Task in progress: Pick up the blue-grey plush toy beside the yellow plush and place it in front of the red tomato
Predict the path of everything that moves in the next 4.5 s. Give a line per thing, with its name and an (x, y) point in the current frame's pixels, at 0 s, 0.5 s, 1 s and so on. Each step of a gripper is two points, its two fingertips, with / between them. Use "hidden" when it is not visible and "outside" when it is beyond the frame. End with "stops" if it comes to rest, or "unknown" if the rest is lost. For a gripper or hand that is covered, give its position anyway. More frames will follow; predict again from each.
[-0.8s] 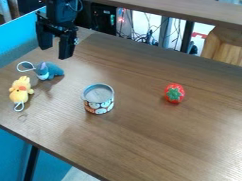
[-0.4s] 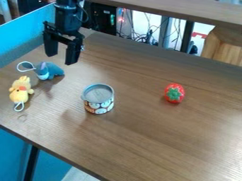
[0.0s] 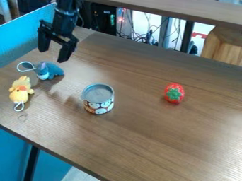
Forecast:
blue-grey plush rabbit: (47, 71) (44, 71) (42, 72) (56, 56) (95, 53) (134, 89) (159, 127) (169, 141) (174, 148) (174, 148)
black robot gripper: (43, 51)/(61, 62) (35, 61)/(51, 70) (26, 71)/(40, 79) (43, 59)/(57, 64) (81, 57)/(93, 62) (117, 92)/(125, 102) (145, 128)/(150, 139) (154, 134)/(161, 147) (152, 98)/(164, 120) (165, 74)/(180, 90)

